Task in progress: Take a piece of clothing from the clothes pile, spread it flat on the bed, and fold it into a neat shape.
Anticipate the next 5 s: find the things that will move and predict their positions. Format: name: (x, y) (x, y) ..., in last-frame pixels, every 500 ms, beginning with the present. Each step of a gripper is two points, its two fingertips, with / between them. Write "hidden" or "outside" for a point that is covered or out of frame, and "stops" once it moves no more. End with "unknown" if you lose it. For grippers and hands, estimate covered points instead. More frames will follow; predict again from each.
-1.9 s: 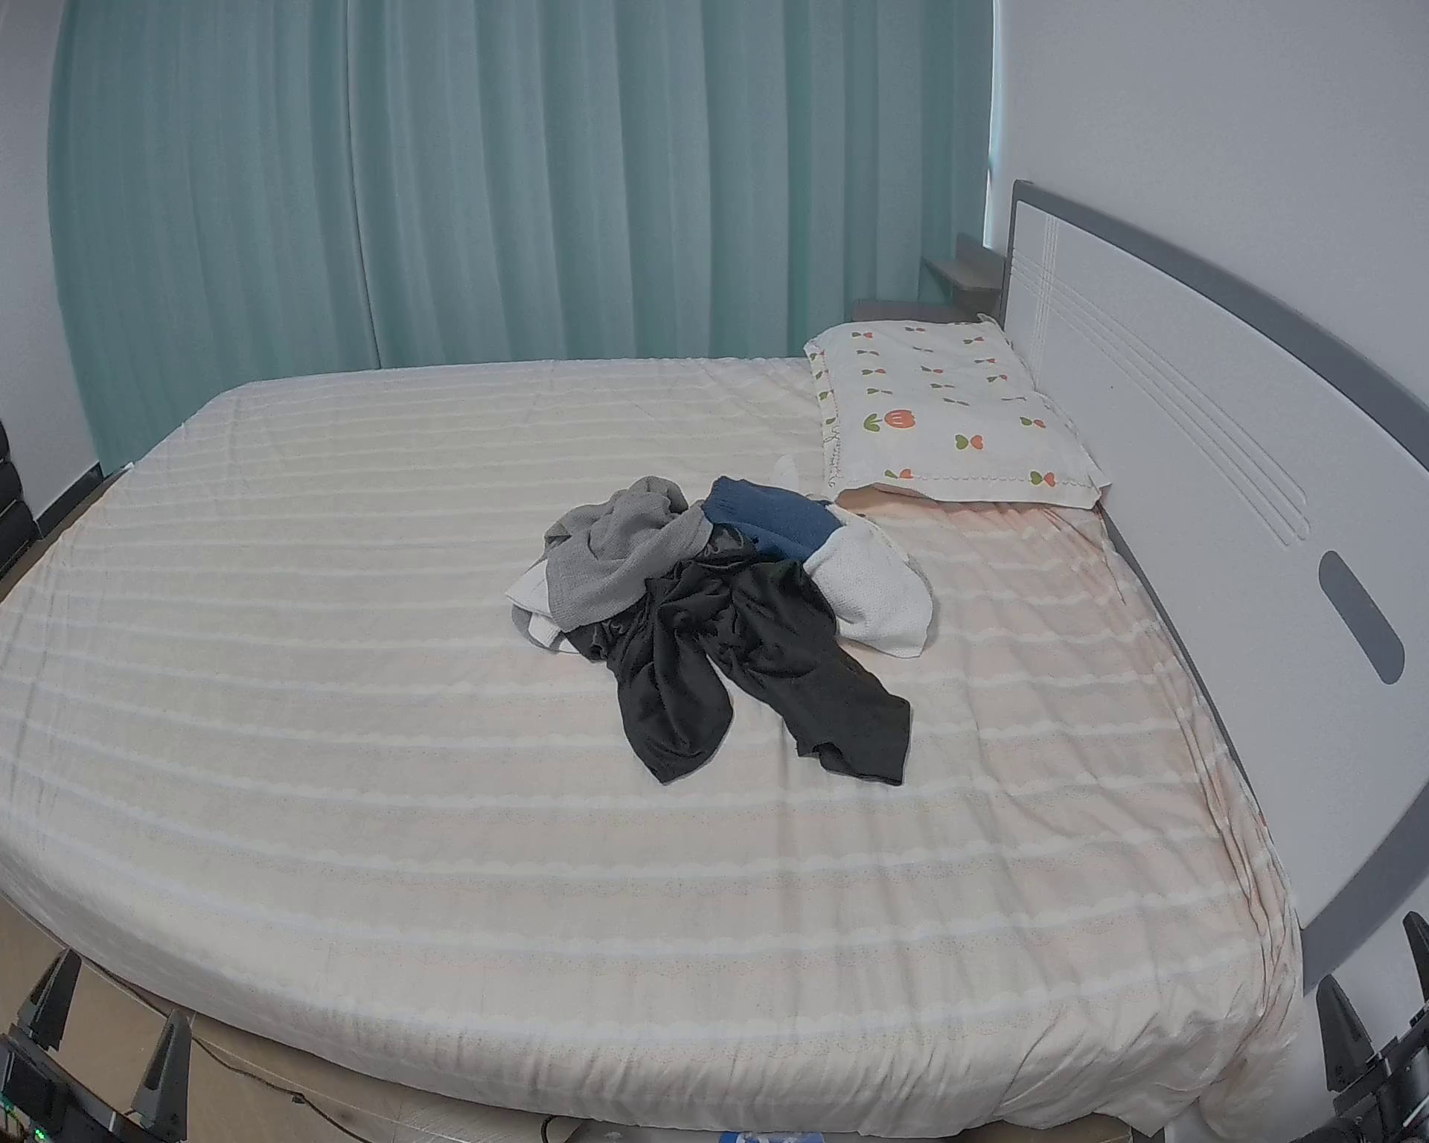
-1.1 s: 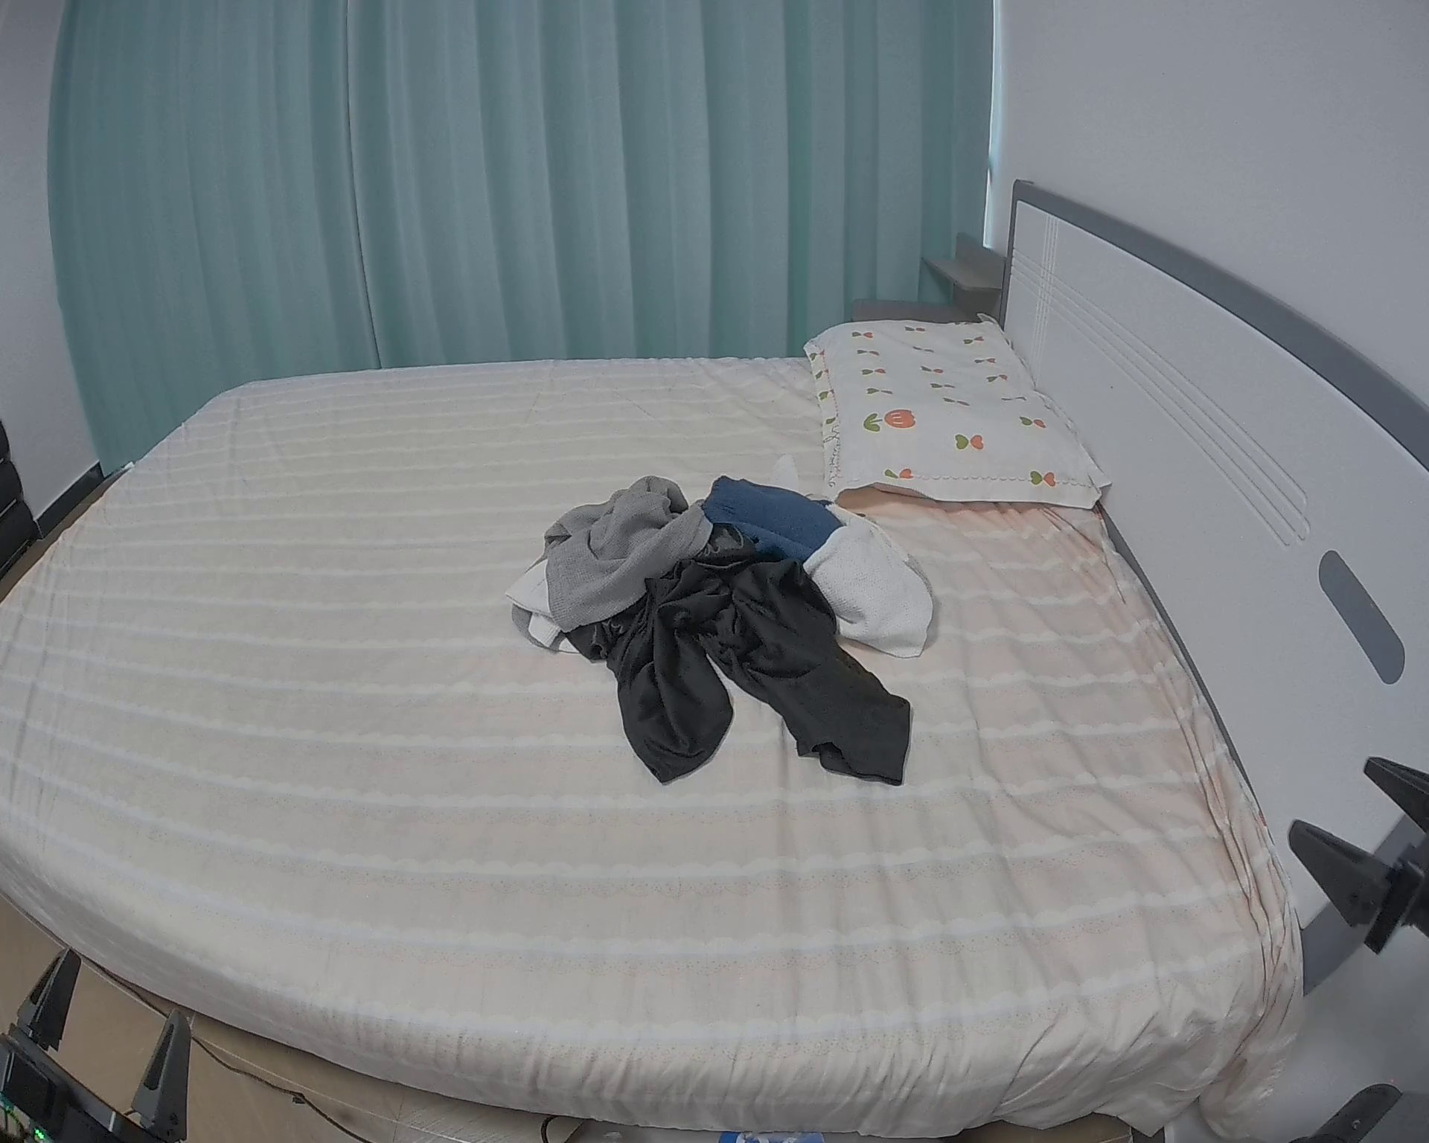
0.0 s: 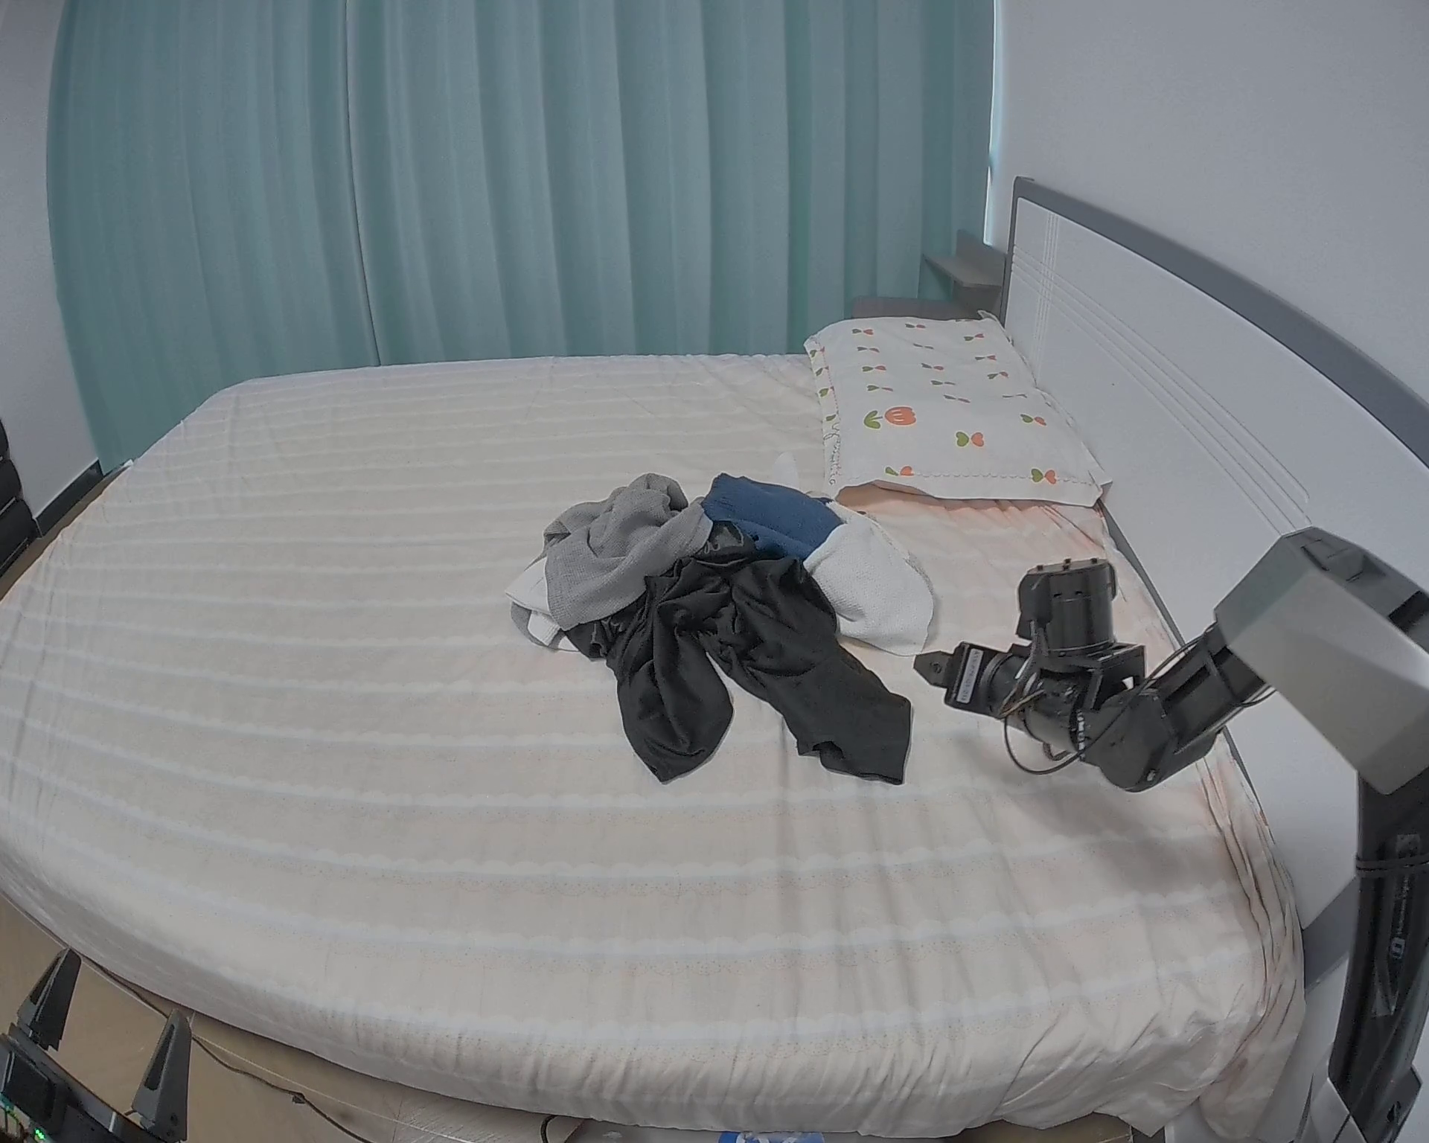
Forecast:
black T-shirt: (746, 656) (746, 656) (746, 656) (746, 656) (749, 662) (782, 692) (830, 714) (864, 726) (873, 734) stops
robot's left gripper: (75, 953)/(177, 1012) (74, 952)/(176, 1012) (75, 953)/(177, 1012) (75, 953)/(177, 1012) (75, 953)/(177, 1013) (66, 941)/(169, 1008) (39, 798)/(116, 878) (294, 771)/(399, 831) (534, 747)/(659, 776) (647, 730)/(763, 750) (653, 767)/(765, 791)
robot's right gripper: (921, 654)/(1007, 677) (862, 692)/(945, 716) (825, 706)/(908, 727) (845, 726)/(851, 727) (866, 725)/(871, 727) (960, 748)/(965, 750) (1029, 696)/(1033, 698) (1053, 608)/(1056, 611) (1048, 642)/(1052, 645) (1040, 656)/(1044, 658) (1033, 614)/(1036, 617)

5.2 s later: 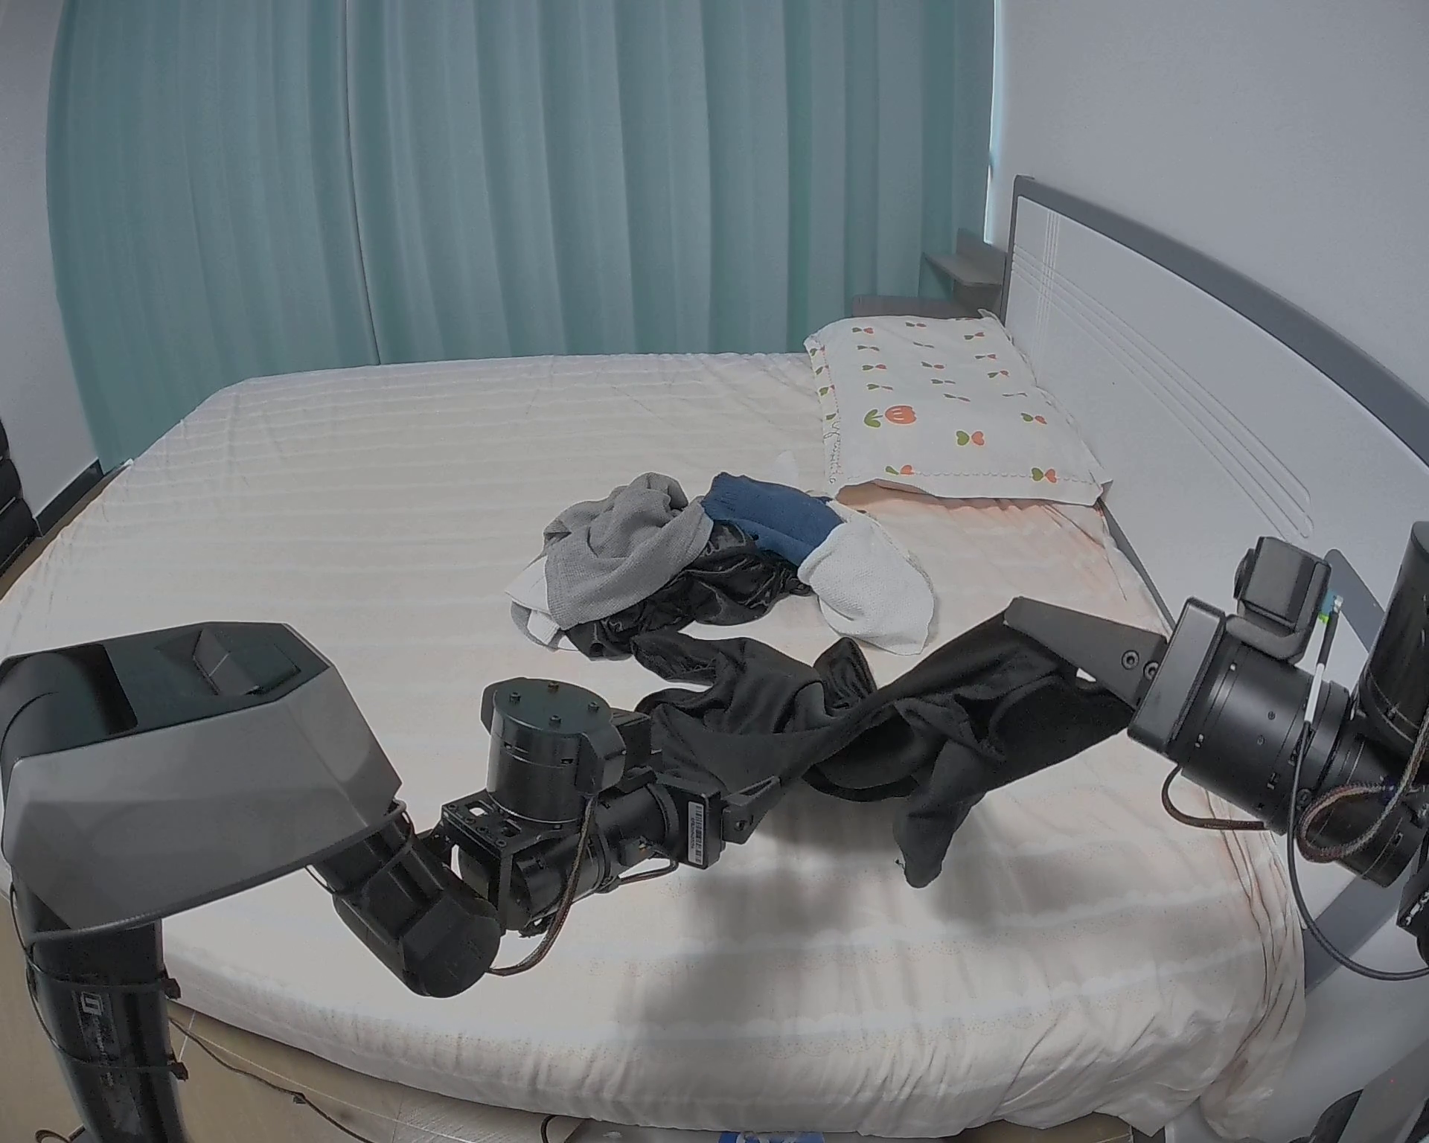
black T-shirt: (880, 728) (906, 707) (917, 686) (924, 665) (924, 690) (878, 733) (825, 771) (807, 780) (791, 776) stops
robot's left gripper: (658, 755)/(771, 780) (684, 718)/(794, 740) (696, 749)/(801, 761) (748, 783)/(754, 783) (688, 776)/(694, 776) (558, 664)/(564, 661) (503, 675)/(509, 672) (532, 696)/(537, 693) (523, 713)/(529, 710) (503, 701)/(509, 698) (499, 696)/(505, 692)
robot's right gripper: (1025, 589)/(1029, 592) (1026, 545)/(1029, 550) (1092, 380)/(1094, 387) (1063, 386)/(1065, 392) (1095, 395)/(1098, 401) (1073, 450)/(1076, 455) (1027, 540)/(1031, 544) (1016, 605)/(1019, 609) (1002, 608)/(1007, 611) (995, 603)/(999, 606) (989, 582)/(994, 585)

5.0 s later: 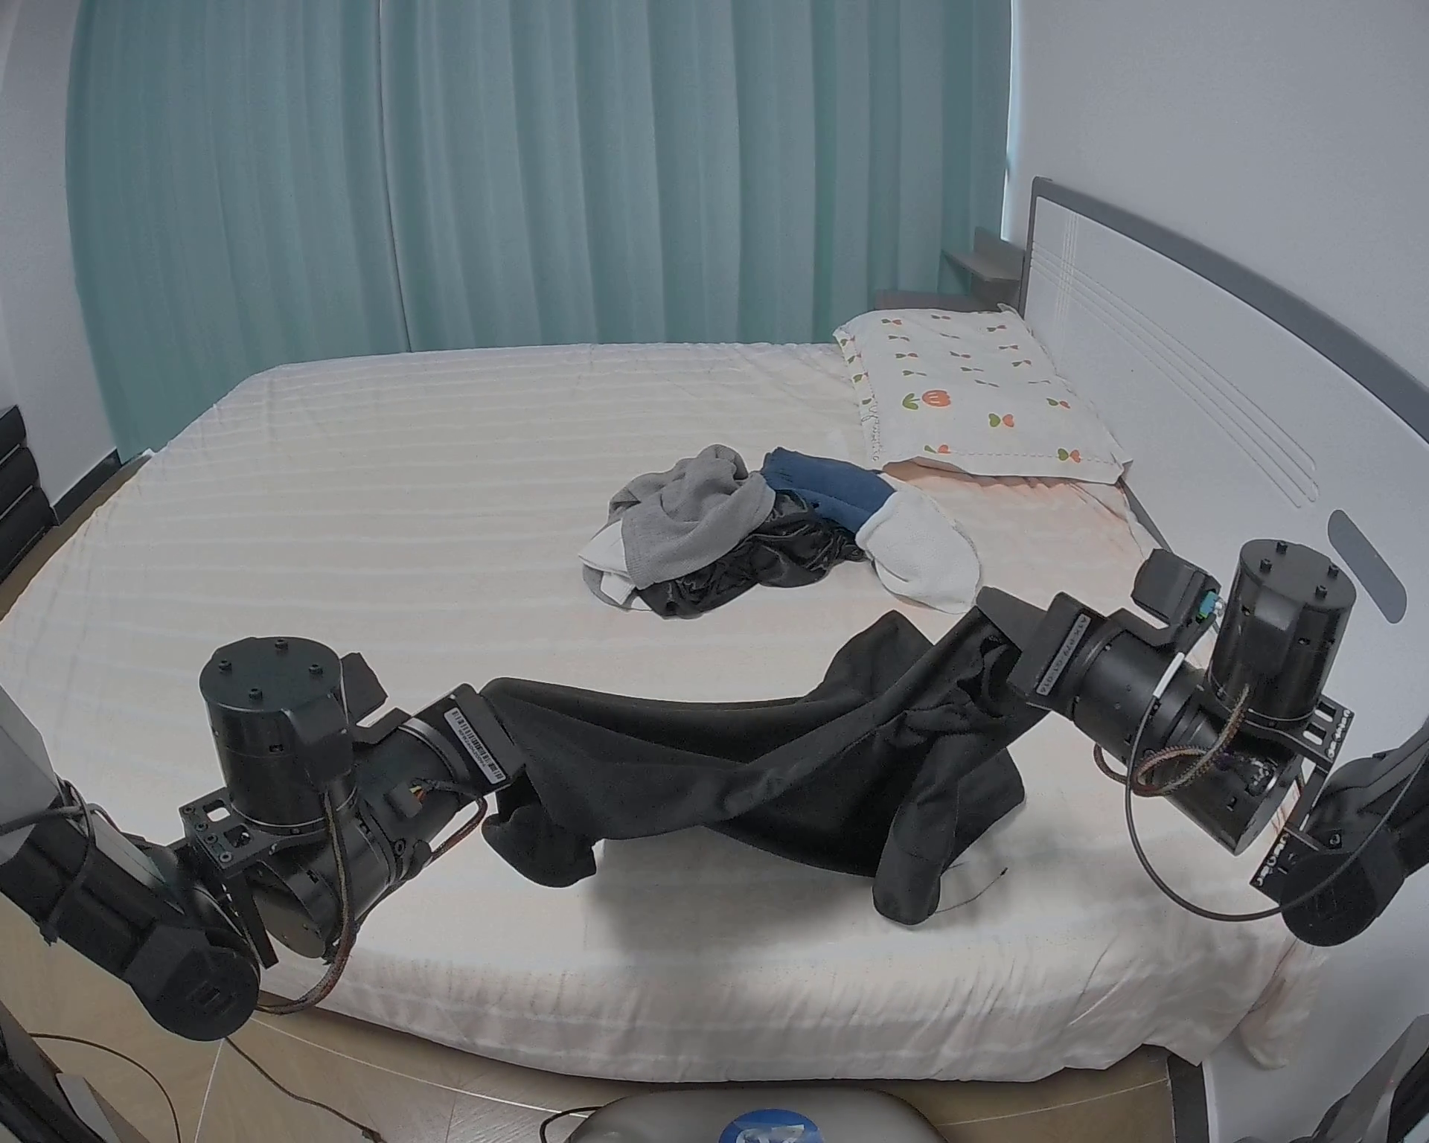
black T-shirt: (782, 770) (777, 775) (773, 777) (775, 781) (778, 769) (782, 764) (783, 779) (808, 771) (898, 688) (904, 646) (885, 672)
robot's left gripper: (499, 696)/(505, 692) (477, 669)/(483, 666) (472, 662)/(478, 658) (470, 664)/(475, 660) (452, 652)/(457, 648) (452, 655)/(457, 652) (461, 663)/(466, 660) (482, 707)/(488, 704) (442, 633)/(448, 629) (441, 522)/(447, 516) (508, 558)/(514, 554)
robot's right gripper: (989, 582)/(994, 585) (951, 556)/(957, 558) (965, 551)/(971, 553) (956, 559)/(962, 561) (955, 475)/(961, 478) (961, 473)/(966, 476) (981, 514)/(987, 517) (1046, 532)/(1051, 535) (1315, 299)/(1314, 306) (1287, 133)/(1289, 141) (1127, 165)/(1131, 170)

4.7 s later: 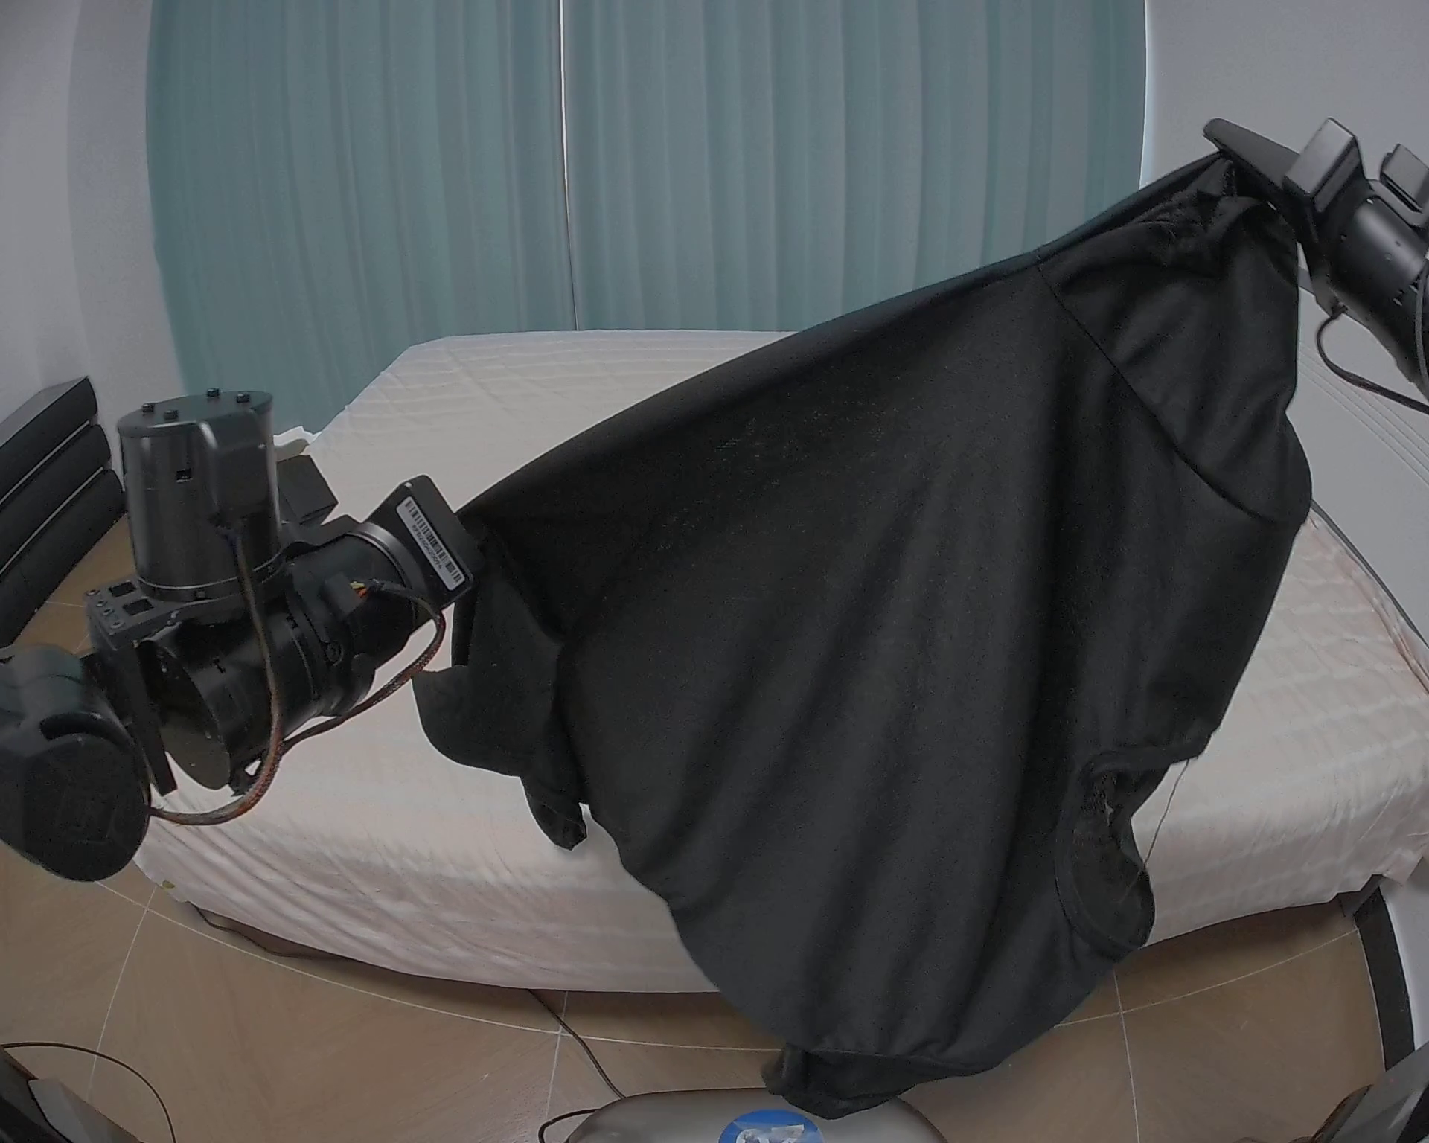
black T-shirt: (907, 630) (870, 701) (833, 772) (815, 839) (806, 871) (804, 875) (804, 875) (804, 875) (785, 865) (770, 858) (770, 860)
robot's left gripper: (468, 533)/(474, 529) (533, 575)/(538, 571) (580, 627)/(585, 623) (582, 683)/(587, 679) (551, 723)/(617, 657) (512, 721)/(576, 655) (530, 764)/(592, 700) (559, 737)/(568, 728) (475, 649)/(478, 645) (422, 621)/(425, 617) (406, 671)/(443, 602)
robot's right gripper: (1218, 119)/(1221, 126) (1088, 191)/(1093, 196) (1007, 282)/(1011, 285) (952, 457)/(961, 460) (909, 564)/(983, 591) (924, 635)/(994, 669) (954, 635)/(1019, 682) (951, 634)/(1016, 682) (966, 632)/(1029, 680) (964, 648)/(1028, 695) (954, 675)/(1018, 719)

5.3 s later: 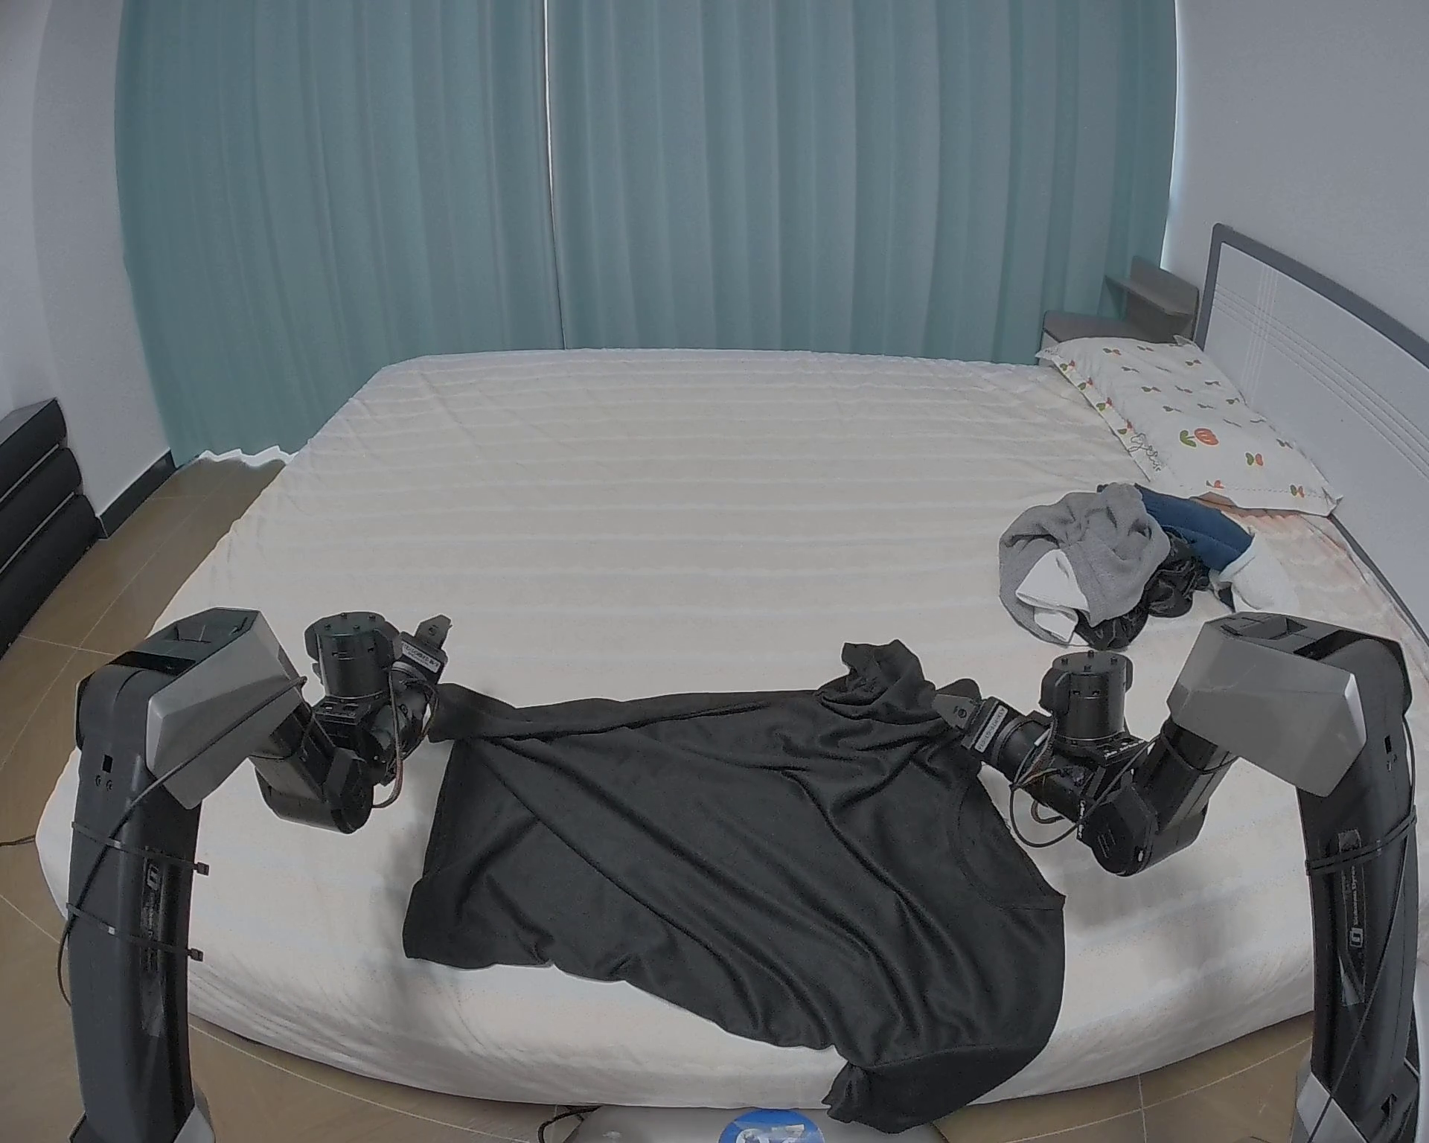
black T-shirt: (770, 860) (770, 860) (770, 860) (769, 854) (767, 847) (766, 844) (765, 829) (764, 806) (764, 788) stops
robot's left gripper: (414, 697)/(447, 623) (426, 714)/(454, 633) (426, 711)/(454, 630) (427, 715)/(455, 634) (431, 719)/(460, 639) (431, 726)/(462, 644) (441, 763)/(479, 679) (416, 857)/(471, 785) (423, 883)/(482, 819) (444, 858)/(457, 847) (422, 865)/(425, 861)
robot's right gripper: (943, 692)/(1009, 734) (936, 701)/(1002, 741) (972, 713)/(976, 715) (1007, 614)/(1010, 616) (1001, 606)/(1023, 620) (985, 667)/(1051, 703) (1030, 764)/(1094, 795) (1052, 804)/(1114, 833) (1043, 821)/(1106, 847) (1031, 840)/(1096, 864) (985, 858)/(1054, 877)

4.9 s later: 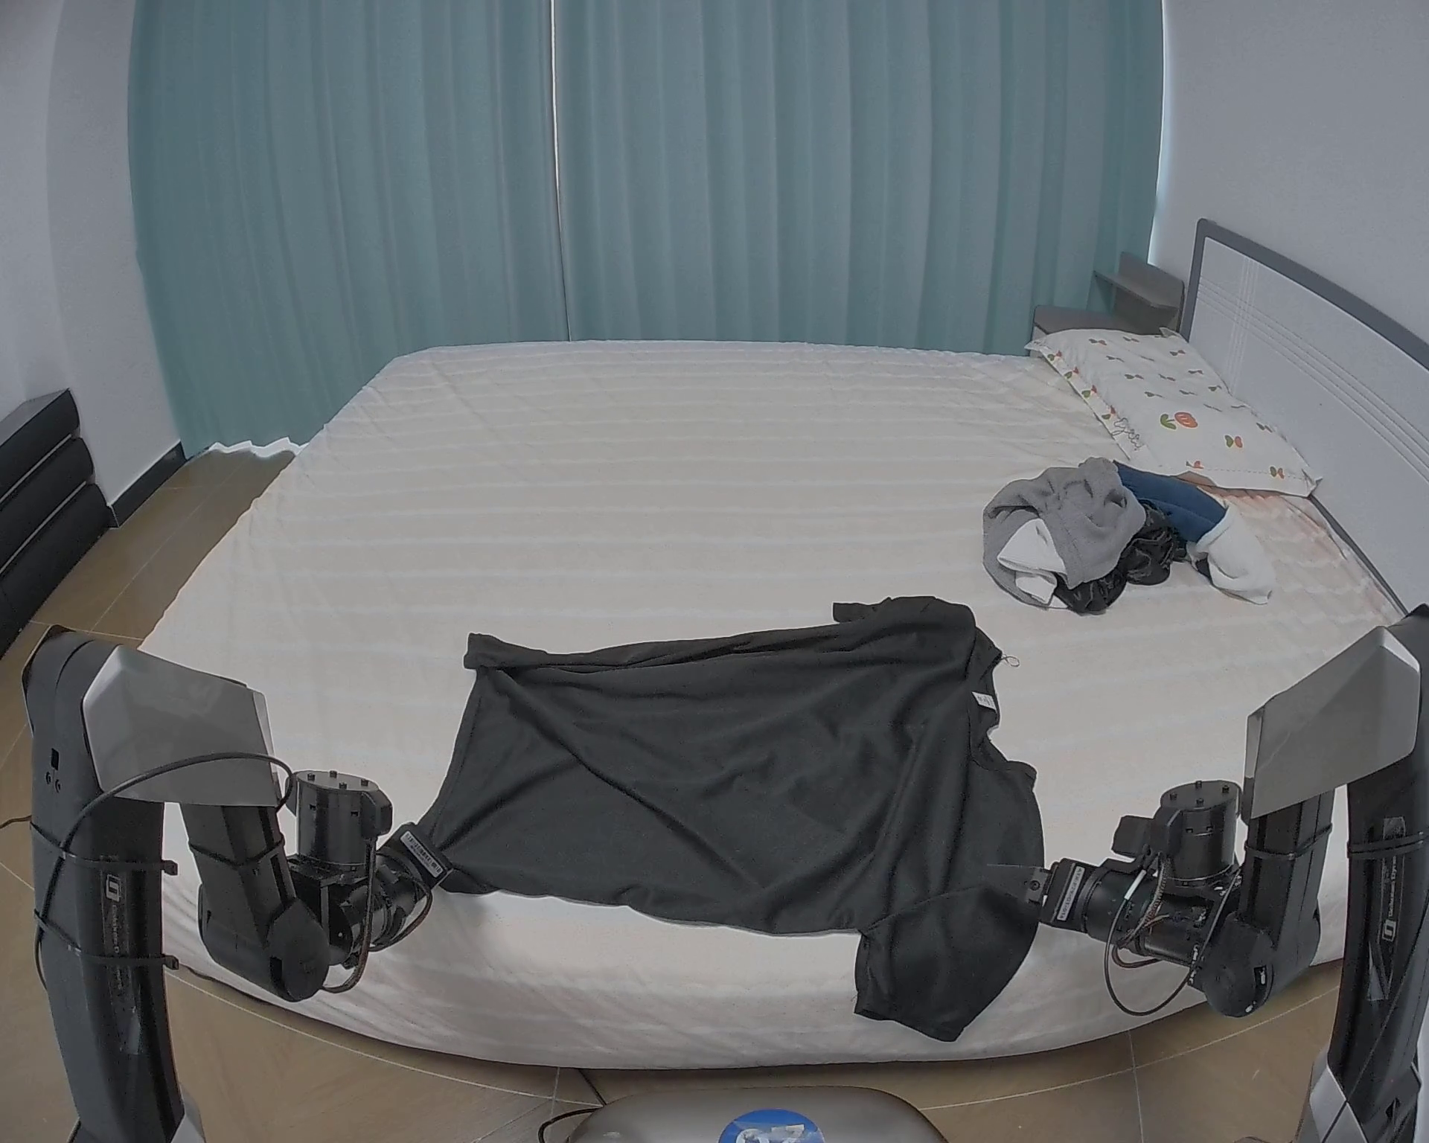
black T-shirt: (761, 790) (759, 792) (759, 798) (759, 805) (759, 811) (759, 813) (763, 813) (783, 820) (788, 823) (786, 865) (786, 893)
robot's left gripper: (424, 862)/(428, 858) (420, 869)/(423, 866) (409, 887)/(413, 883) (390, 926)/(394, 924) (388, 932)/(405, 924) (367, 919)/(445, 876) (366, 893)/(436, 839) (373, 890)/(442, 834) (399, 896)/(469, 840) (411, 898)/(482, 841) (423, 838)/(486, 772)
robot's right gripper: (992, 860)/(1060, 878) (1006, 870)/(1033, 877) (1070, 877)/(1073, 878) (1108, 903)/(1112, 903) (1084, 902)/(1100, 902) (1066, 860)/(1134, 874) (1046, 844)/(1114, 861) (1039, 841)/(1107, 857) (1033, 845)/(1101, 860) (1026, 847)/(1094, 863) (1013, 851)/(1082, 868)

